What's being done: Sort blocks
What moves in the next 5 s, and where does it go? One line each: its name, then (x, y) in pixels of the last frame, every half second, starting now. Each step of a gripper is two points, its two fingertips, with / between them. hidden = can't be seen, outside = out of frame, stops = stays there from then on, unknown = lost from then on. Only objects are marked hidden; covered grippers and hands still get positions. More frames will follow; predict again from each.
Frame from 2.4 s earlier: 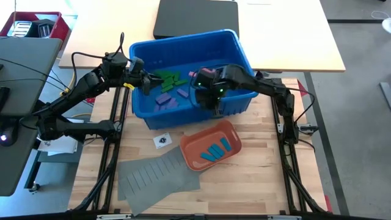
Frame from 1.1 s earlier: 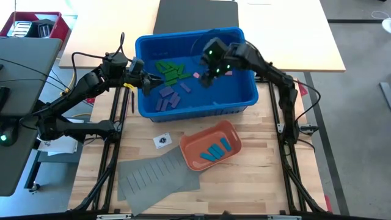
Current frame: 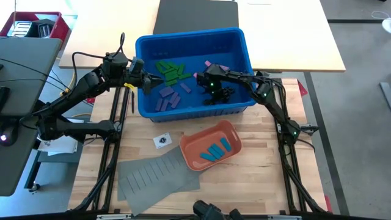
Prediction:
teal block: (216, 103) (216, 102) (216, 91) (216, 86) (217, 120) (218, 148) stops
purple block: (173, 98) (173, 98) (173, 98) (173, 98) (173, 98) (173, 98) (173, 98) (173, 98) (173, 96) (173, 88) hidden
robot's right gripper: (217, 110)/(224, 106) (218, 106)/(219, 105) (211, 91)/(212, 90) (207, 88)/(209, 87) (215, 142)/(214, 140) (218, 149)/(218, 144) (206, 127)/(205, 118) (215, 113)/(214, 105) (216, 111)/(216, 108) (218, 96)/(217, 94) (219, 94)/(219, 91)

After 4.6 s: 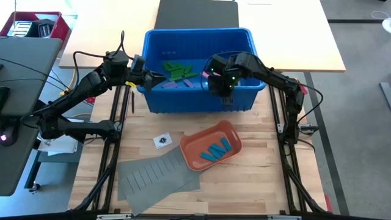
blue plastic bin: (200, 70) (200, 70) (197, 70) (190, 73) (186, 79) (190, 91) (192, 94) stops
orange tray: (211, 145) (211, 145) (211, 145) (211, 145) (211, 145) (212, 153) (212, 157) stops
teal block: (219, 148) (219, 148) (219, 148) (219, 148) (219, 148) (220, 156) (222, 159) stops
purple block: (189, 83) (188, 82) (186, 82) (181, 84) (177, 90) (179, 102) (180, 106) stops
purple block: hidden hidden (174, 87) (174, 93) (174, 103) (177, 116) (178, 120) stops
purple block: (173, 86) hidden (170, 84) (167, 90) (165, 99) (167, 113) (168, 117) stops
small white marker card: (162, 141) (162, 141) (162, 141) (162, 141) (162, 141) (162, 147) (163, 150) stops
robot's left gripper: (164, 75)/(166, 77) (164, 75)/(166, 78) (164, 75)/(166, 78) (164, 76)/(166, 78) (163, 77)/(166, 80) (164, 78)/(166, 81) (164, 78)/(166, 81) (165, 83)/(167, 86) (177, 100)/(180, 101) (176, 107)/(183, 108) (177, 108)/(186, 105)
robot's right gripper: (218, 95)/(218, 93) (219, 93)/(219, 91) (216, 94)/(216, 92) (207, 106)/(206, 104) (207, 117)/(207, 114) (213, 132)/(212, 127) (212, 129)/(212, 123) (203, 110)/(204, 103) (215, 75)/(220, 71) (227, 74)/(230, 68) (235, 72)/(237, 64)

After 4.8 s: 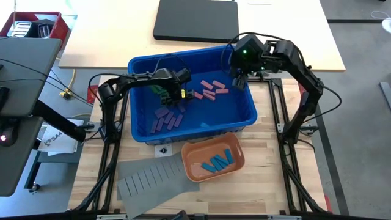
purple block: (180, 106) (180, 106) (180, 106) (196, 92) (188, 82) (185, 82) (191, 82) (209, 125) (212, 161) (201, 162) (202, 165)
robot's left gripper: (178, 106)/(187, 105) (177, 109)/(185, 107) (179, 105)/(182, 105) (194, 94)/(194, 97) (188, 86)/(188, 89) (185, 86)/(185, 90) (185, 86)/(184, 90) (172, 86)/(173, 91) stops
robot's right gripper: (232, 74)/(234, 66) (240, 69)/(242, 61) (249, 63)/(252, 56) (231, 71)/(233, 66) (190, 86)/(191, 78) (179, 89)/(181, 80) (186, 84)/(187, 81) (207, 132)/(209, 129) (211, 162)/(213, 160) (199, 161)/(202, 159) (200, 163)/(203, 158)

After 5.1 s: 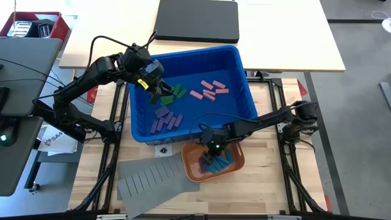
purple block: (178, 120) (178, 120) (178, 120) (178, 120) (182, 104) (185, 88) (184, 74) (180, 66) (181, 65) (181, 79) (185, 119)
robot's left gripper: (171, 88)/(172, 93) (168, 95)/(170, 100) (170, 110)/(176, 114) (177, 114)/(183, 118) (179, 115)/(181, 117) (195, 92)/(196, 94) (183, 65)/(184, 67) (182, 61)/(181, 63) (182, 56)/(182, 58) (178, 55)/(176, 59) (153, 63)/(149, 70)
robot's right gripper: (202, 163)/(205, 159) (214, 150)/(217, 146) (218, 116)/(221, 114) (221, 119)/(224, 117) (225, 117)/(228, 114) (222, 103)/(224, 99) (198, 81)/(200, 78) (178, 76)/(179, 67) (180, 75)/(180, 69) (182, 73)/(183, 70) (183, 133)/(185, 132)

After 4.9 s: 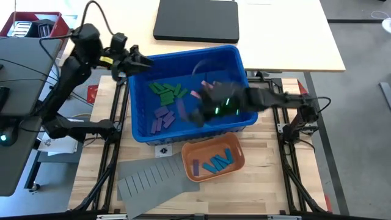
purple block: (181, 109) (201, 160) (206, 163) (205, 158) (203, 157) (203, 158) (206, 159) stops
robot's left gripper: (155, 62)/(152, 67) (152, 63)/(149, 69) (154, 54)/(154, 59) (154, 52)/(154, 57) (156, 52)/(156, 56) (156, 51)/(156, 56) (156, 54)/(157, 59) (161, 82)/(164, 86) (164, 104)/(170, 109) (166, 109)/(171, 114) (168, 109)/(172, 114)
robot's right gripper: (181, 117)/(183, 115) (201, 166)/(205, 165) (211, 167)/(214, 165) (210, 163)/(214, 162) (208, 158)/(211, 156) (207, 163)/(210, 162) (208, 167)/(213, 165) (205, 149)/(208, 147) (200, 117)/(203, 113) (203, 119)/(206, 115) (205, 120)/(207, 116)

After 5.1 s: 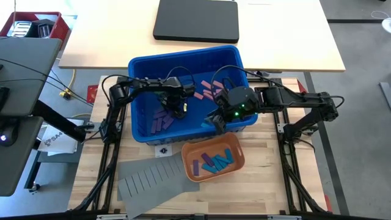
purple block: (168, 116) (166, 118) (173, 103) (179, 88) (185, 82) (191, 93) (204, 136) (212, 159) (211, 161) stops
robot's left gripper: (167, 111)/(171, 116) (168, 114)/(170, 117) (179, 96)/(181, 98) (184, 76)/(183, 78) (187, 79)/(186, 81) (188, 80)/(187, 85) (184, 79)/(184, 84) (180, 85)/(180, 90) (179, 86)/(179, 91) (180, 86)/(180, 90) (173, 94)/(175, 98)
robot's right gripper: (205, 120)/(208, 116) (205, 119)/(208, 115) (206, 108)/(210, 104) (192, 98)/(195, 90) (181, 90)/(184, 82) (183, 94)/(185, 91) (208, 147)/(207, 144) (213, 163)/(215, 161) (212, 165)/(215, 163) (213, 168)/(217, 165) (218, 166)/(221, 162)

